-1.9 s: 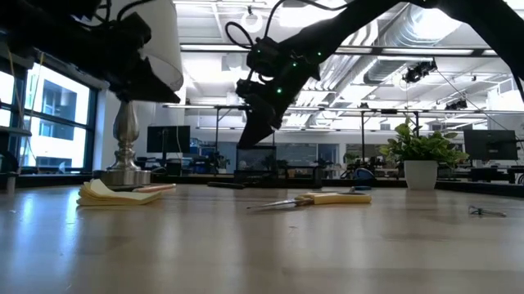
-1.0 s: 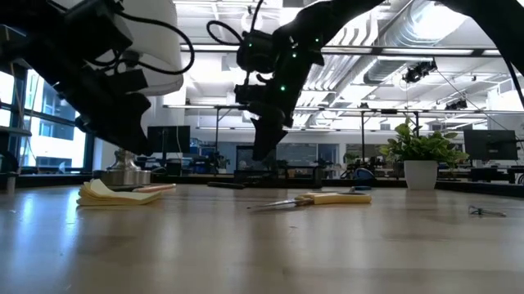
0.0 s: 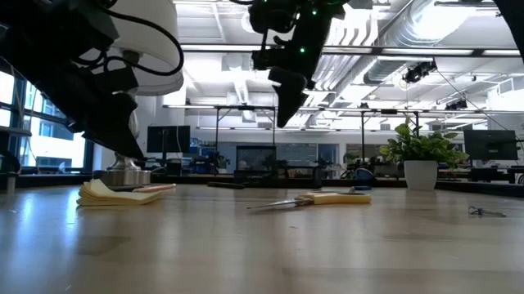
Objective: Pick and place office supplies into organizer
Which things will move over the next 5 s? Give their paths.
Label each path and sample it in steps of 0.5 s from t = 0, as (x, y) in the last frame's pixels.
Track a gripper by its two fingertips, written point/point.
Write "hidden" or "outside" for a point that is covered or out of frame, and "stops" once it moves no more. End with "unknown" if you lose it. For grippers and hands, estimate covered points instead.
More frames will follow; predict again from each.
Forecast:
black pen: (115, 189) (115, 189) (115, 189) (113, 189) (109, 189) (104, 189) (104, 189) (101, 189) (107, 179) (134, 124) (166, 63)
robot's left gripper: (133, 154)/(140, 157) (135, 154)/(143, 155) (137, 153)/(144, 154) (135, 158)/(142, 158) (121, 176)/(131, 177) (114, 191)/(126, 193) (112, 193)/(124, 195) (116, 194)/(117, 194) (129, 181)/(129, 181) (164, 112)/(165, 112) (184, 41)/(184, 40)
robot's right gripper: (281, 127)/(282, 126) (302, 120)/(304, 120) (307, 115)/(309, 116) (307, 116)/(309, 118) (303, 110)/(305, 111) (297, 100)/(299, 100) (297, 100)/(299, 101) (299, 104)/(300, 105) (301, 108)/(302, 108) (296, 99)/(296, 100) (277, 34)/(276, 37)

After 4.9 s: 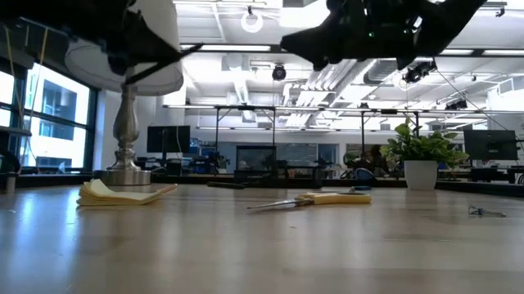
black pen: (163, 64) (177, 58) (190, 52) (194, 45) (193, 43) (194, 44) (194, 51) (195, 60) (208, 85) (249, 114) (267, 136)
robot's left gripper: (180, 54)/(180, 54) (201, 40)/(202, 39) (206, 44)/(207, 43) (209, 32)/(209, 31) (209, 33)/(209, 32) (209, 33)/(209, 32) (209, 36)/(209, 35) (207, 42)/(208, 40) (199, 55)/(203, 49) (189, 68)/(193, 64) (189, 67)/(194, 63)
robot's right gripper: (281, 40)/(279, 43) (247, 13)/(245, 17) (231, 2)/(227, 14) (224, 14)/(220, 23) (221, 4)/(218, 10) (208, 15)/(205, 20) (208, 12)/(206, 16) (208, 25)/(208, 26) (217, 60)/(217, 61) (253, 96)/(254, 96) (267, 121)/(269, 121)

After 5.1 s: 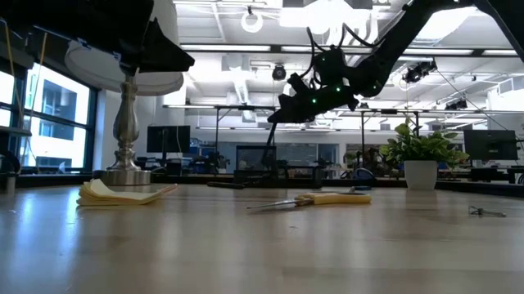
black pen: (269, 140) (261, 160) (259, 164) stops
robot's left gripper: (189, 67)/(194, 63) (189, 67)/(194, 63) (175, 90)/(184, 87) (174, 107)/(182, 103) (174, 106)/(183, 103) (176, 105)/(184, 102) (176, 106)/(184, 102) (176, 105)/(184, 102) (175, 99)/(183, 96) stops
robot's right gripper: (268, 121)/(269, 121) (268, 122)/(272, 123) (252, 103)/(257, 106) (240, 122)/(245, 122) (242, 156)/(248, 156) (235, 180)/(242, 178) (236, 183)/(242, 182) (237, 182)/(242, 181) (236, 181)/(242, 181) (235, 172)/(240, 172) (240, 186)/(245, 184)

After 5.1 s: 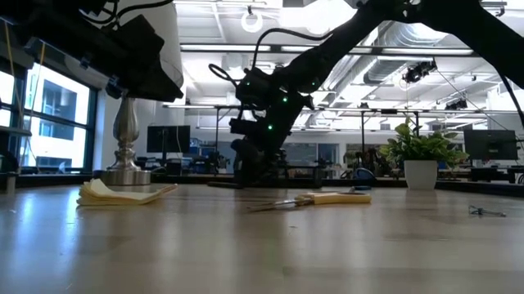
robot's left gripper: (175, 99)/(182, 97) (175, 99)/(182, 96) (175, 99)/(182, 97) (180, 92)/(186, 91) (187, 81)/(192, 79) (193, 69)/(197, 67) (192, 73)/(196, 71) stops
robot's right gripper: (240, 186)/(245, 185) (237, 184)/(242, 183) (225, 171)/(231, 172) (228, 181)/(236, 180) (224, 179)/(233, 179) (228, 187)/(237, 188) (205, 173)/(214, 175) (214, 165)/(221, 165) (212, 171)/(219, 171) (228, 183)/(236, 182) (230, 188)/(234, 187)

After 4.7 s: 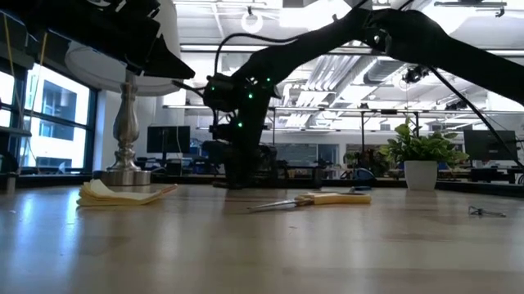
black pen: (227, 185) (222, 174) (224, 146) (232, 108) (236, 89) (239, 71) (238, 60) (238, 56) (240, 63) (241, 69) (242, 78)
robot's left gripper: (190, 76)/(194, 75) (190, 76)/(194, 75) (186, 76)/(190, 74) (173, 64)/(176, 61) (173, 60)/(176, 54) (199, 47)/(203, 40) (213, 46)/(218, 37) (224, 51)/(228, 39) (237, 46)/(241, 34) (248, 55)/(249, 52) (249, 66)/(250, 65)
robot's right gripper: (230, 188)/(238, 187) (231, 187)/(232, 187) (236, 129)/(236, 129) (251, 112)/(251, 112) (251, 103)/(251, 103) (250, 85)/(250, 85) (249, 76)/(249, 76) (249, 75)/(249, 76) (248, 73)/(248, 74) (251, 86)/(251, 86) (255, 98)/(255, 100)

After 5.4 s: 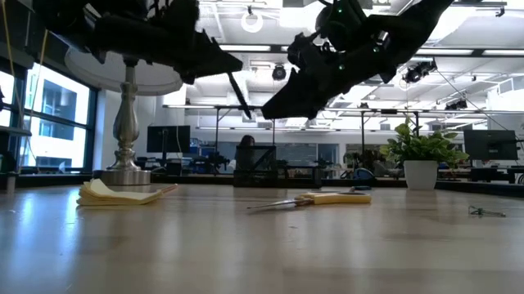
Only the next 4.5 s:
black pen: (235, 87) (226, 85) (218, 85) (217, 85) (219, 79) (215, 75) (210, 75) stops
robot's left gripper: (241, 66)/(241, 66) (235, 71)/(234, 71) (231, 78)/(230, 77) (232, 73)/(231, 72) (236, 67)/(235, 66) (238, 60)/(238, 59) (235, 68)/(235, 66) stops
robot's right gripper: (261, 110)/(263, 115) (246, 35)/(246, 41) (223, 46)/(222, 52) (236, 96)/(236, 101) (208, 97)/(209, 101) (197, 91)/(197, 93) (230, 87)/(229, 89) (235, 8)/(234, 11) (220, 39)/(220, 44) (219, 36)/(219, 41)

